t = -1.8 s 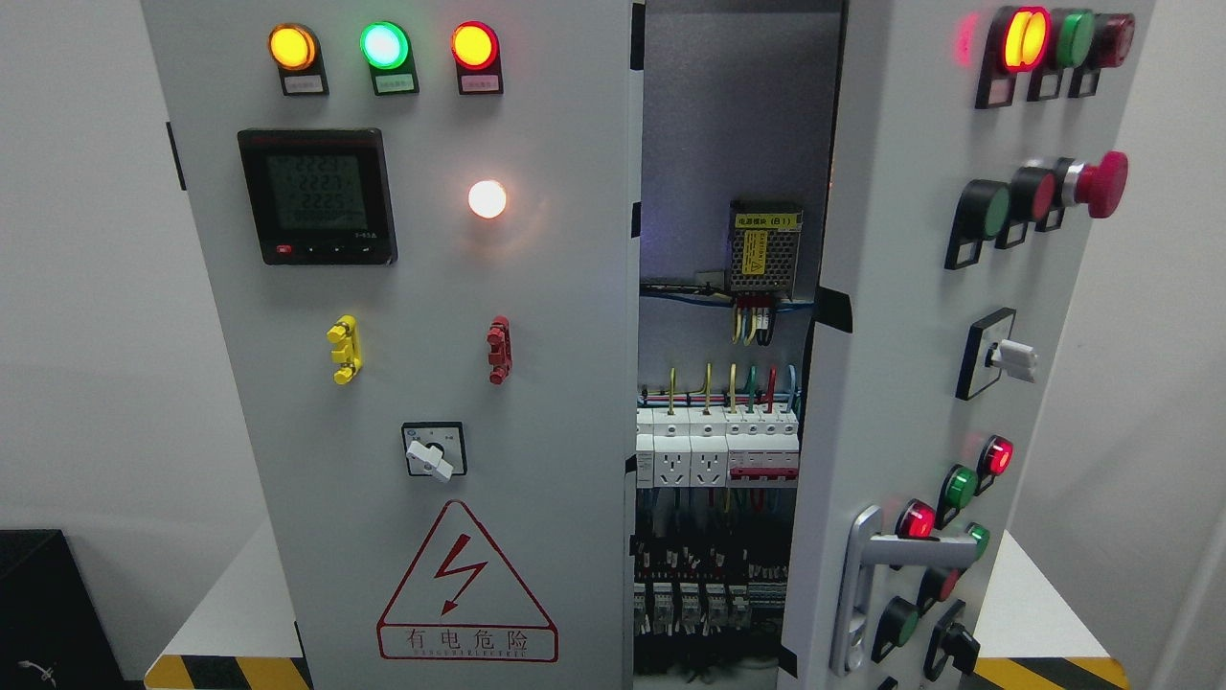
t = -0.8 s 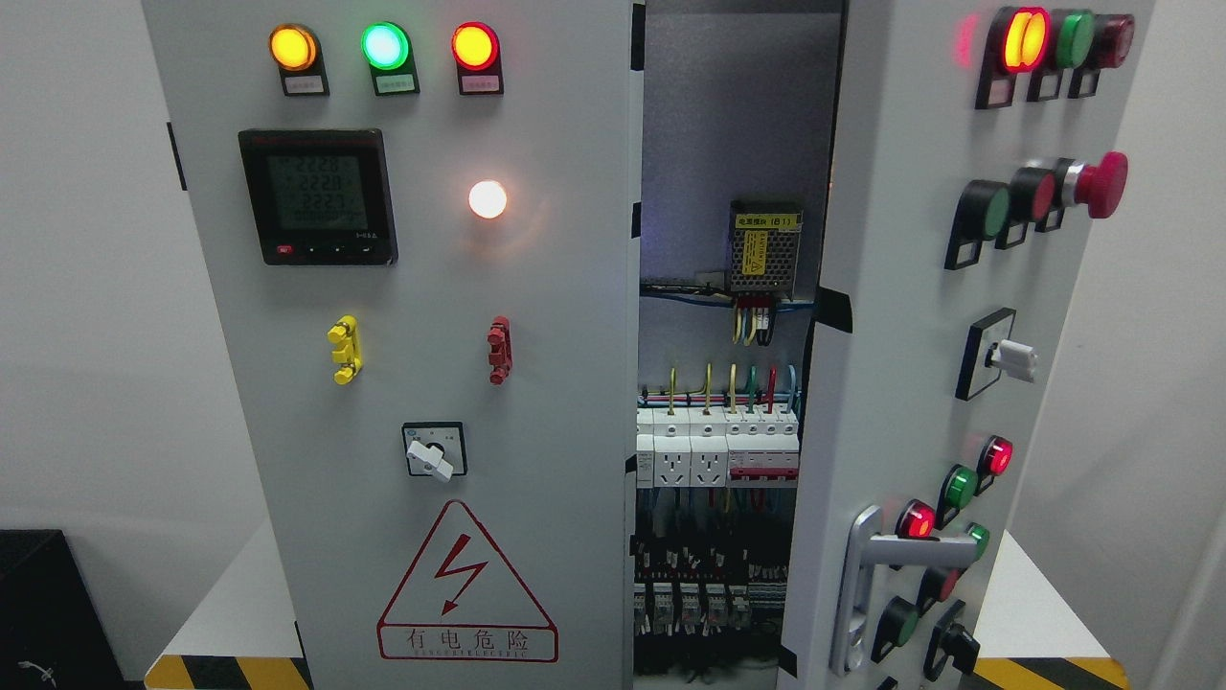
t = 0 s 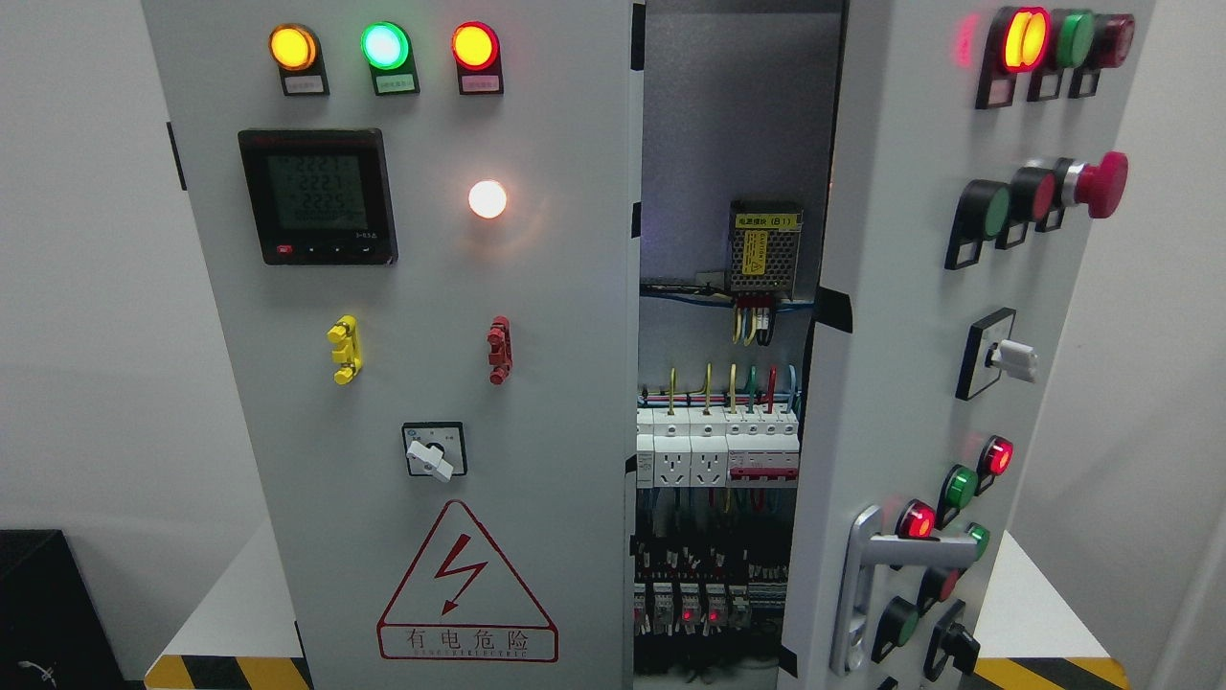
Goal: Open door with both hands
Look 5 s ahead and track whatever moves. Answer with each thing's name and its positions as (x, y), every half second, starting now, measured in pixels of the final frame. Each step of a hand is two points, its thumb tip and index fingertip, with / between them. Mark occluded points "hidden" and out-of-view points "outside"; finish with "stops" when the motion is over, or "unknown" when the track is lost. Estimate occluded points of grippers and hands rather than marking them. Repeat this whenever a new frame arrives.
left robot hand: outside outside outside outside outside outside (452, 688)/(538, 669) (468, 615)/(572, 550) (463, 529)/(596, 460) (456, 435)/(619, 371) (475, 346)/(649, 298)

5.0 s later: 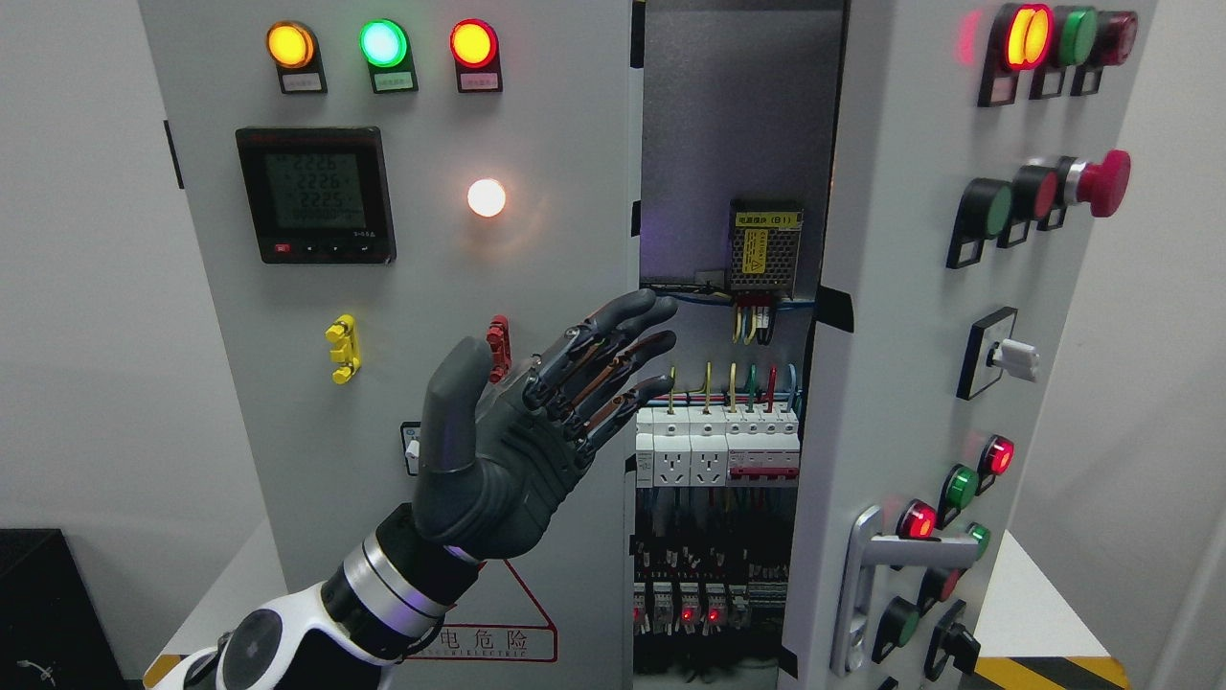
grey cabinet door with handle and push buttons: (944, 335) (944, 335) (944, 335) (944, 335) (972, 337) (1012, 339) (1071, 347) (1121, 364) (1134, 370) stops
left robot hand: (475, 345)/(649, 297) (555, 307)/(729, 281) (636, 288)/(797, 284) (712, 288)/(838, 302) (772, 292)/(878, 317) (831, 301)/(940, 328) (909, 319)/(1045, 346) (1040, 363)/(1193, 396) (1132, 410)/(1224, 457) (1209, 456)/(1224, 518) (1224, 485)/(1224, 556)

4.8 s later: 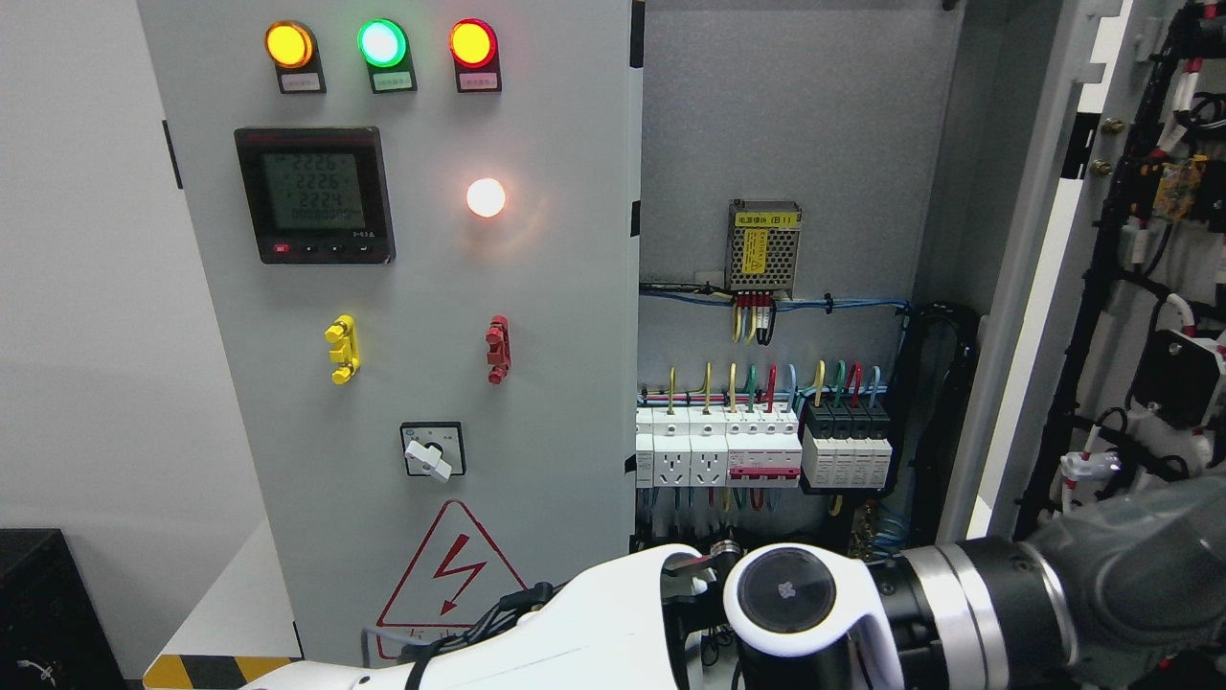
left robot hand: (1224, 479)/(1224, 550) (1224, 494)/(1224, 565) (1224, 468)/(1224, 533) (1224, 453)/(1224, 514) (1224, 444)/(1224, 502) (1224, 432)/(1224, 489) (1224, 401)/(1224, 445) (1069, 365)/(1207, 405) (777, 417)/(921, 442) (640, 574)/(766, 592) outside

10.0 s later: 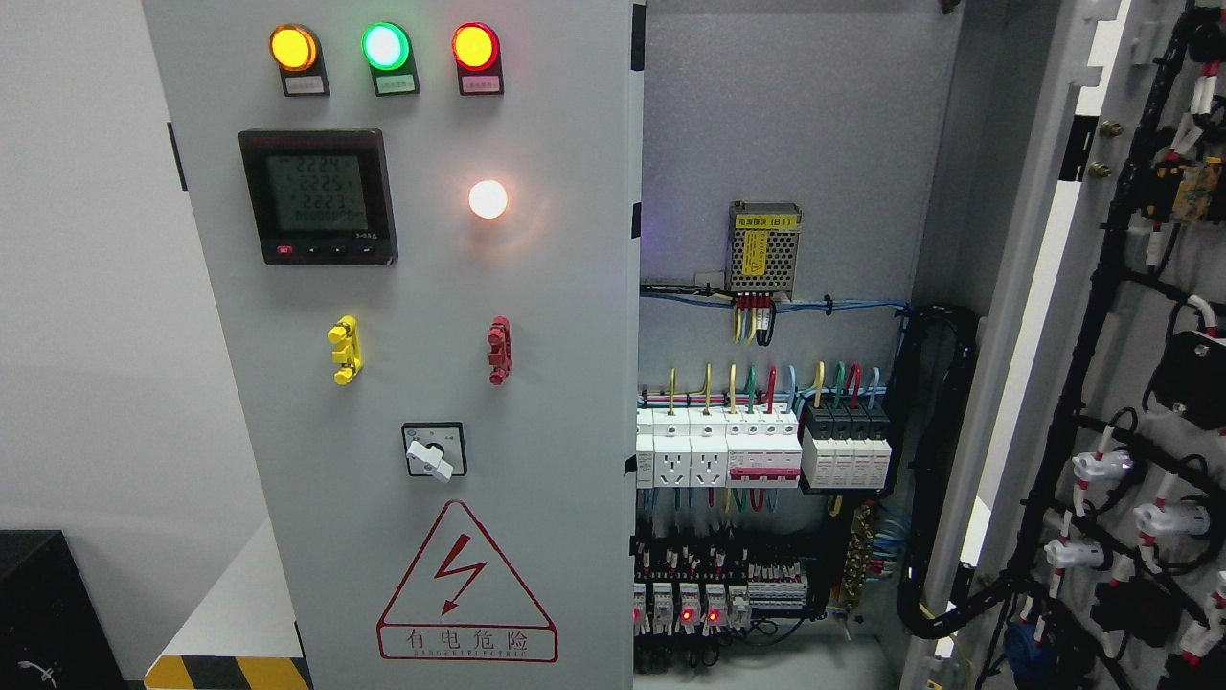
right robot hand: outside outside outside outside (822, 680)/(760, 575) (804, 582)/(742, 491) (770, 498)/(719, 430) (753, 453)/(705, 400) (741, 418)/(693, 376) (735, 393)/(685, 361) (738, 385)/(682, 357)

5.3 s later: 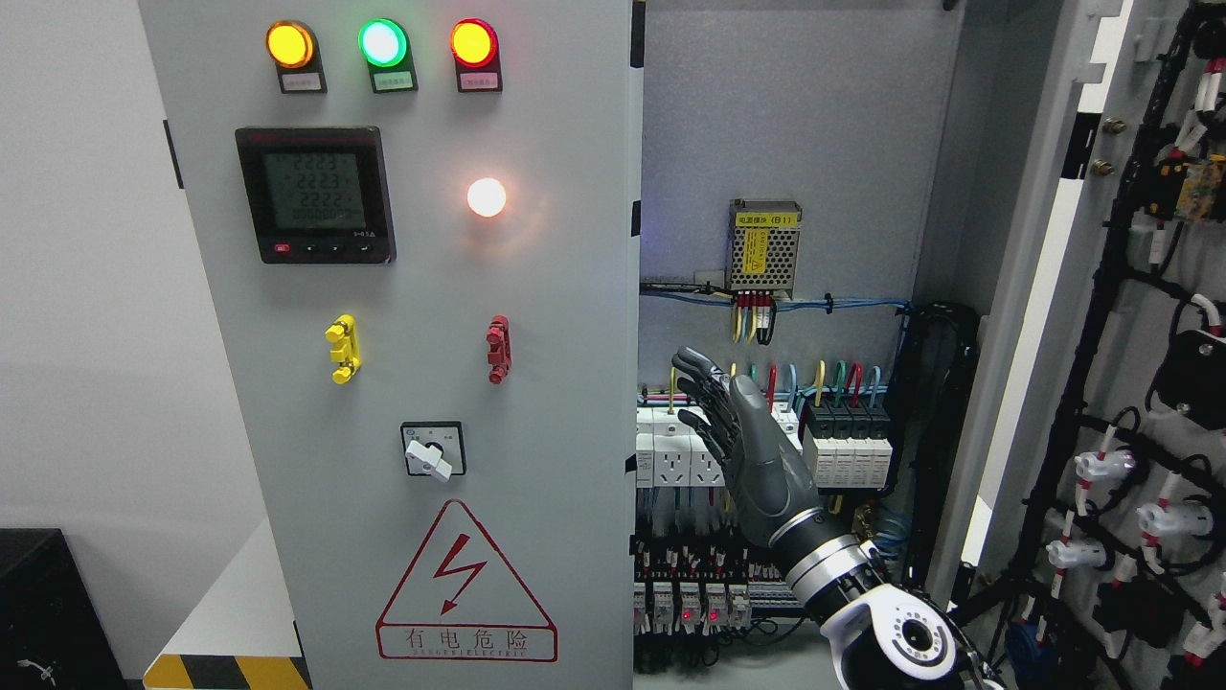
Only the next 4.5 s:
right robot hand: (739, 380)/(680, 355) (743, 373)/(680, 358) (736, 368)/(667, 354) (727, 363)/(653, 351) (719, 358)/(644, 351) (711, 353)/(634, 351) (709, 347)/(628, 349) stops

